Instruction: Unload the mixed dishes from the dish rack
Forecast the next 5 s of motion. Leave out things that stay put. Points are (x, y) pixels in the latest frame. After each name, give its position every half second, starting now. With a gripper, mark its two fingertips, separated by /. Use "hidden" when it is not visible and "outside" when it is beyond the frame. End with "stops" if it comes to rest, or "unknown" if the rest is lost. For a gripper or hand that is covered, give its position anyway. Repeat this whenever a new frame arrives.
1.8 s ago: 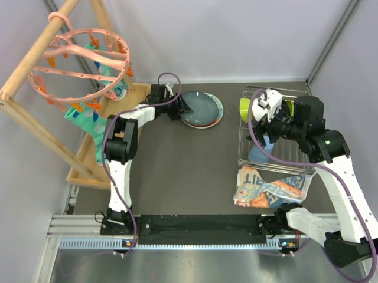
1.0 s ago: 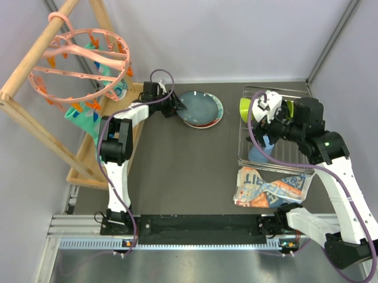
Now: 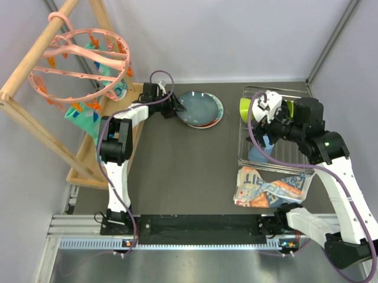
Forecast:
robot's left gripper: (179, 114)/(186, 109) (179, 114)/(186, 109) (178, 115)/(186, 110) (178, 114)/(186, 109) (176, 112)/(186, 108) (178, 114)/(189, 111) (179, 114)/(190, 113) (176, 116)/(188, 115) (171, 113)/(184, 113) (166, 113)/(183, 114) (165, 115)/(182, 117)
robot's right gripper: (247, 137)/(260, 122) (247, 137)/(260, 122) (247, 137)/(260, 123) (247, 138)/(260, 123) (247, 138)/(260, 123) (246, 139)/(259, 124) (250, 133)/(266, 119) (264, 121)/(283, 112) (283, 113)/(304, 110) (292, 113)/(311, 113) (292, 114)/(307, 114)

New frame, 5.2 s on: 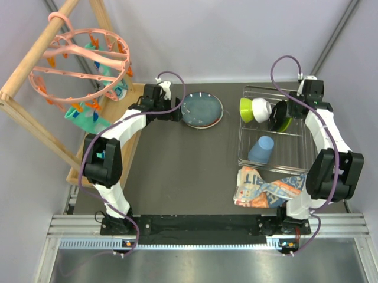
lime green plate: (284, 116) (284, 116) (285, 116) (286, 116) (287, 116) (290, 113) (293, 111) (296, 107) (295, 102) (274, 98) (244, 112)
robot's left gripper: (165, 115)/(182, 117) (165, 115)/(181, 117) (165, 115)/(182, 117) (165, 115)/(182, 117) (166, 116)/(182, 118) (167, 118)/(183, 120) (168, 118)/(183, 120) (168, 118)/(184, 120) (169, 118)/(184, 120) (185, 107)/(196, 113) (216, 108)/(223, 119)
robot's right gripper: (293, 114)/(304, 114) (292, 113)/(298, 113) (292, 113)/(294, 113) (292, 111)/(293, 111) (295, 109)/(296, 109) (298, 105)/(299, 105) (304, 101)/(305, 100) (309, 98)/(309, 98) (314, 92)/(315, 91) (291, 86)/(292, 86) (256, 99)/(257, 99)

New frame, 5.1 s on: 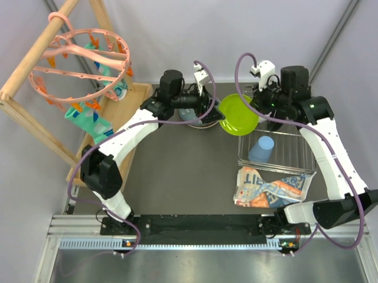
lime green plate: (238, 114) (237, 119) (236, 123) (234, 122) (218, 107) (203, 99) (201, 103) (199, 104) stops
robot's left gripper: (218, 104)/(225, 117) (220, 106)/(226, 117) (223, 112)/(224, 113) (223, 114)/(223, 114) (199, 100)/(199, 100) (189, 100)/(189, 100) (188, 106)/(188, 106) (187, 106)/(187, 106) (185, 106)/(186, 106) (182, 108)/(188, 105) (180, 108)/(189, 104)
robot's right gripper: (251, 103)/(252, 103) (248, 107)/(248, 106) (248, 111)/(248, 111) (243, 115)/(254, 106) (247, 115)/(259, 105) (249, 115)/(261, 106) (249, 117)/(261, 107) (249, 118)/(261, 108) (249, 119)/(262, 109) (250, 120)/(263, 111) (261, 112)/(275, 104)

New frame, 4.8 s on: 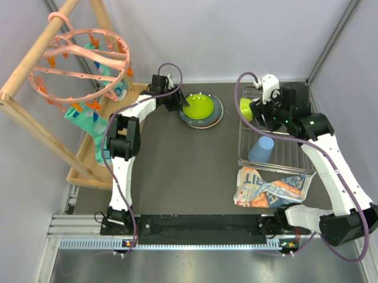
black plate: (278, 116) (278, 116) (278, 116) (278, 116) (278, 116) (278, 116) (281, 114) (288, 108) (291, 103) (291, 97) (267, 104)
robot's left gripper: (182, 108)/(188, 105) (177, 104)/(188, 100) (170, 107)/(184, 106) (169, 107)/(183, 107) (169, 107)/(183, 107) (169, 107)/(184, 107) (170, 108)/(184, 108) (171, 110)/(185, 110) (171, 110)/(185, 110) (186, 111)/(198, 114) (204, 110)/(214, 121)
robot's right gripper: (254, 117)/(268, 108) (267, 111)/(282, 105) (280, 112)/(294, 109) (281, 110)/(292, 107) (285, 111)/(290, 111) (287, 109)/(288, 109) (289, 108)/(290, 108) (299, 100)/(300, 100) (312, 94)/(313, 94) (309, 89)/(310, 88) (279, 96)/(279, 96)

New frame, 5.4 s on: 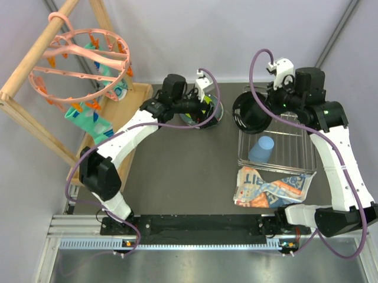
black plate: (252, 113) (249, 117) (246, 121) (244, 124) (240, 120) (208, 91) (194, 92) (193, 95) (194, 98) (196, 101) (197, 103)
robot's left gripper: (211, 109)/(219, 122) (222, 108)/(229, 120) (230, 118)/(233, 123) (232, 120)/(232, 120) (230, 121)/(230, 121) (194, 89)/(194, 89) (184, 103)/(184, 103) (185, 102)/(185, 102) (186, 105)/(186, 105) (188, 108)/(188, 108) (189, 109)/(190, 108)
robot's right gripper: (266, 102)/(267, 102) (257, 109)/(257, 109) (256, 110)/(256, 110) (257, 113)/(257, 112) (252, 115)/(263, 107) (254, 113)/(266, 105) (256, 116)/(269, 108) stops

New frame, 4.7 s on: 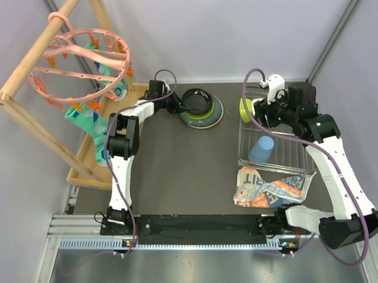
robot's left gripper: (188, 109)/(189, 108) (188, 110)/(190, 108) (188, 110)/(191, 106) (186, 109)/(190, 105) (185, 110)/(189, 107) (183, 113)/(188, 109) (183, 110)/(188, 107) (180, 111)/(189, 107) (173, 104)/(184, 102) (170, 110)/(181, 110) (169, 110)/(181, 109)

